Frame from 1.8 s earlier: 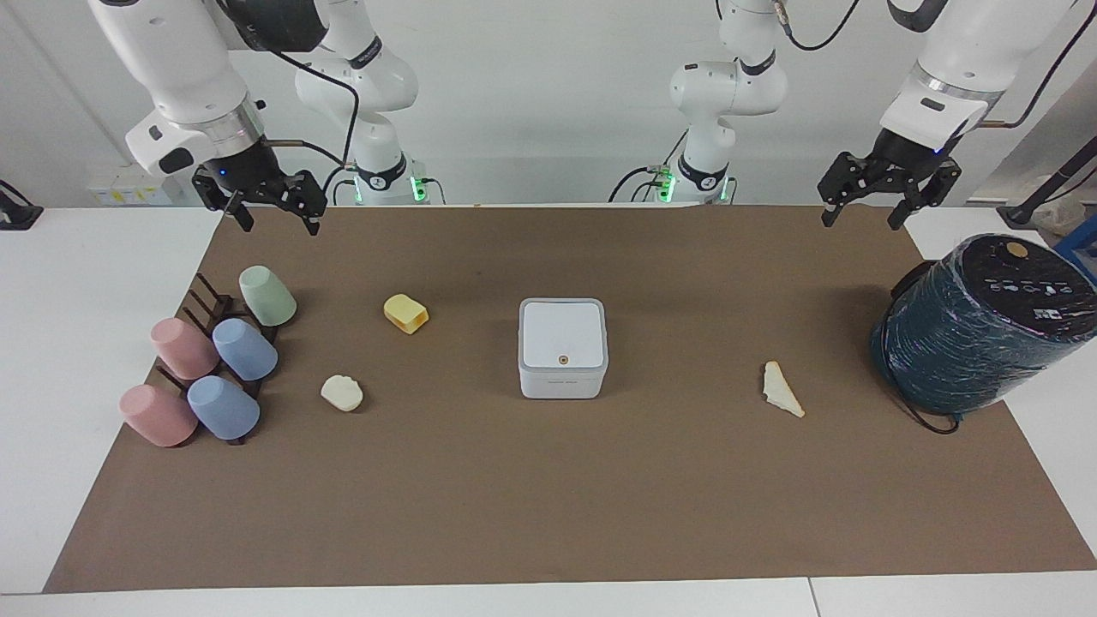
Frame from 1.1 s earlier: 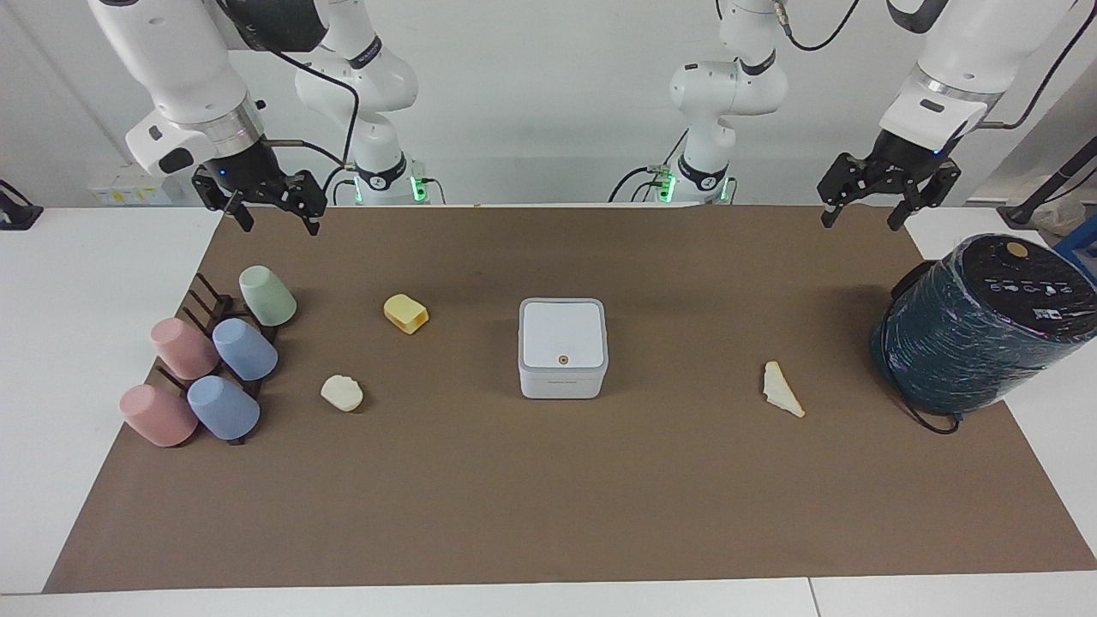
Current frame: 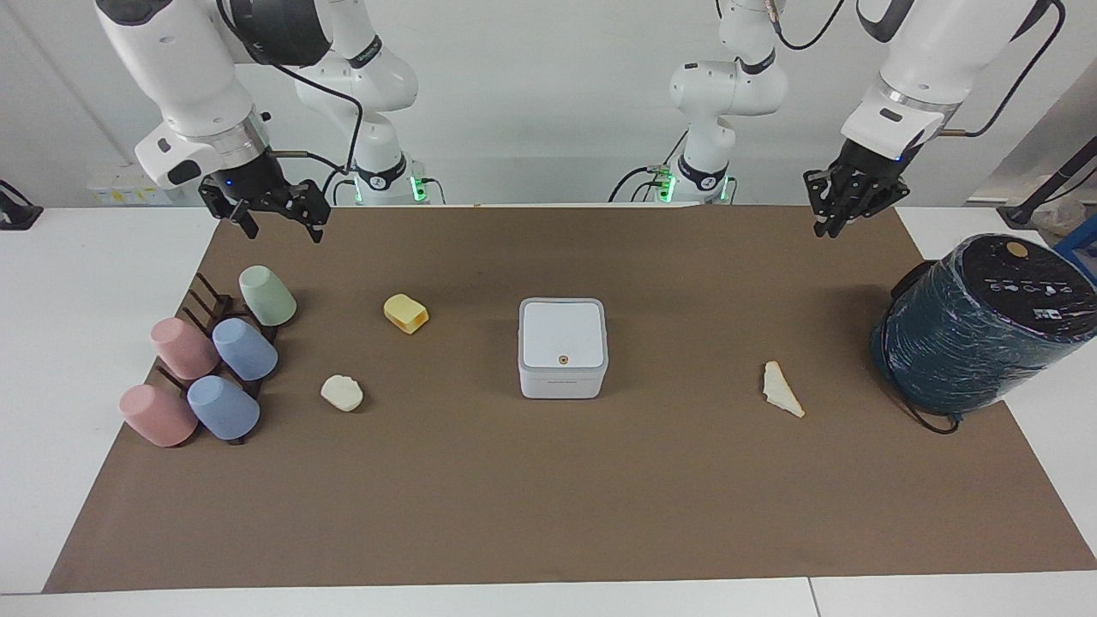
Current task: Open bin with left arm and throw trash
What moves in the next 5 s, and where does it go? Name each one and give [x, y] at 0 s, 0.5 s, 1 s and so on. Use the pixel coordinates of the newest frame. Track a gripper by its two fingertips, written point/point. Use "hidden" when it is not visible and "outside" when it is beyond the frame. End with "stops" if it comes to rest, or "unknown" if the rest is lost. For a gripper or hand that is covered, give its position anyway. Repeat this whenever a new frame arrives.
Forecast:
rounded cream scrap: [341, 392] [341, 392] [341, 392] [341, 392] [341, 392] [341, 392] [343, 393] [382, 400] [447, 391] [517, 360] [547, 346]
robot's left gripper: [820, 231]/[835, 232] [727, 243]/[727, 243] [633, 281]/[634, 281] [591, 324]/[591, 324] [563, 336]/[563, 336] [558, 346]/[559, 346] [566, 340]/[567, 340] [666, 344]/[667, 344] [726, 373]/[756, 369] [749, 387]/[798, 380] [755, 398]/[801, 393]
robot's right gripper: [256, 233]/[316, 237] [275, 250]/[331, 254] [284, 272]/[339, 274] [292, 298]/[345, 300] [317, 360]/[370, 358] [302, 402]/[355, 393] [326, 407]/[366, 398] [366, 412]/[371, 412] [431, 402]/[435, 403] [509, 367]/[512, 369] [552, 341]/[555, 343]

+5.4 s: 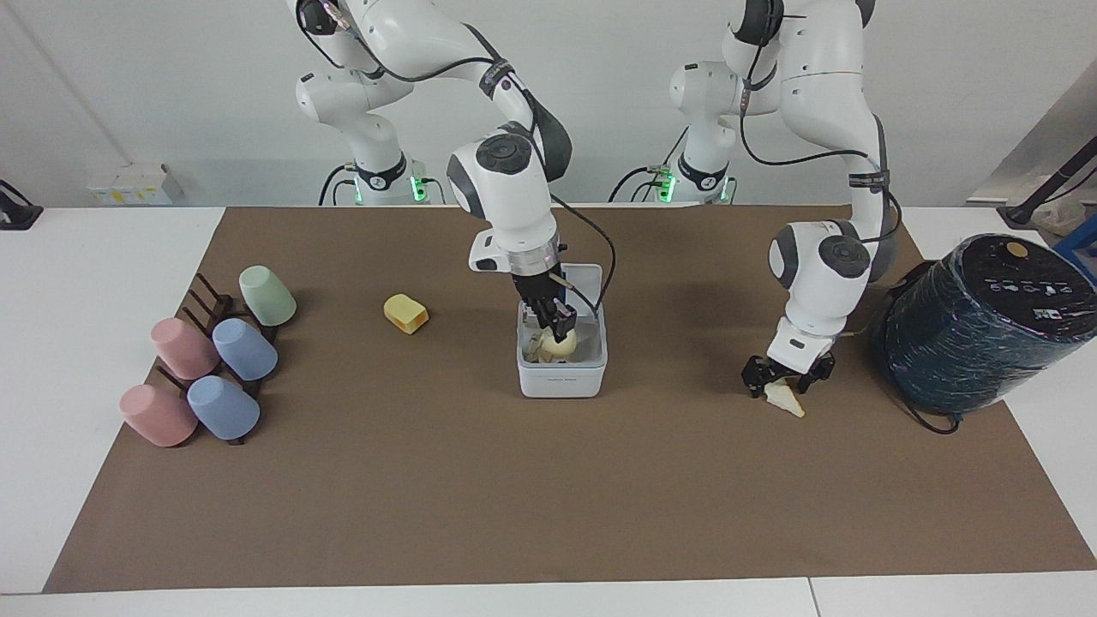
pale wedge-shaped scrap: [782, 389] [770, 393] [742, 383] [653, 346] [571, 319] [561, 335] [550, 347] stops
yellow sponge-like chunk: [406, 312] [406, 312] [406, 312] [406, 312] [406, 312] [405, 312] [403, 312] [414, 320] [429, 335] [452, 350] [528, 343]
robot's left gripper: [757, 396]/[801, 391] [759, 394]/[779, 393] [741, 382]/[752, 382] [632, 339]/[643, 338] [556, 316]/[567, 315] [547, 318]/[576, 315] [539, 313]/[589, 308] [672, 314]/[727, 305] [805, 288]/[865, 286] [816, 236]/[879, 236] [807, 238]/[869, 237]
robot's right gripper: [547, 328]/[560, 340] [533, 326]/[559, 346] [482, 335]/[516, 357] [436, 327]/[473, 351] [399, 321]/[437, 342] [392, 307]/[429, 328] [388, 315]/[423, 333] [403, 320]/[420, 330] [416, 343]/[420, 345] [445, 360]/[449, 364] [520, 349]/[524, 352]

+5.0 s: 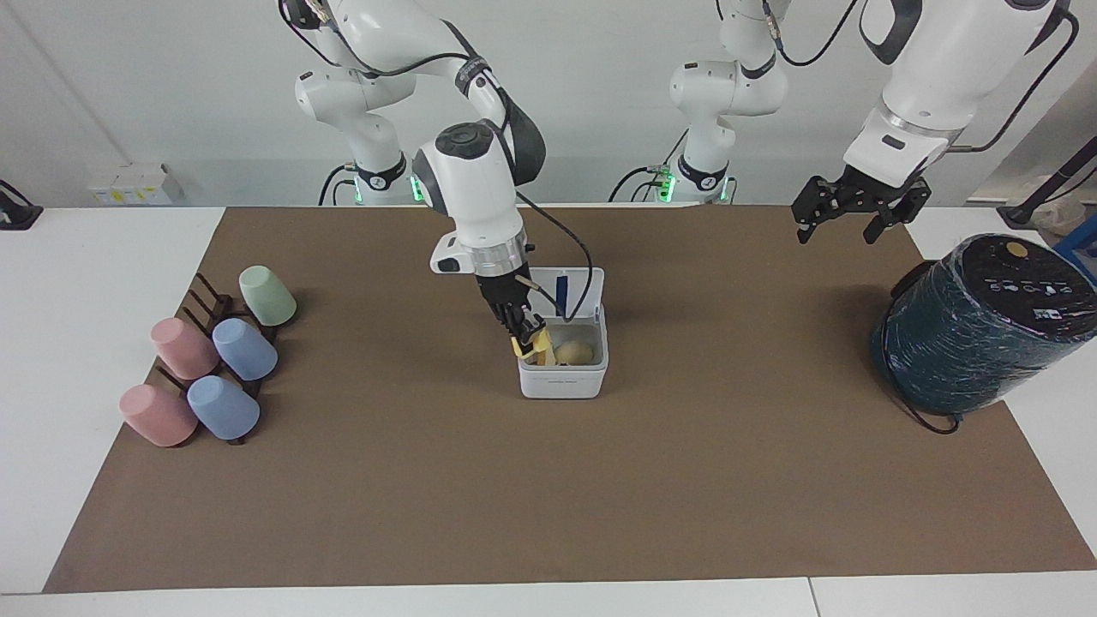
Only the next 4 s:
yellow sponge-like chunk: [531, 343] [559, 340] [573, 353] stops
robot's right gripper: [523, 348]/[526, 351] [545, 329]/[561, 341] [521, 317]/[556, 341] [431, 308]/[480, 320] [310, 279]/[365, 287] [259, 253]/[318, 261] [240, 239]/[303, 244] [259, 236]/[322, 234] [263, 234]/[326, 233]

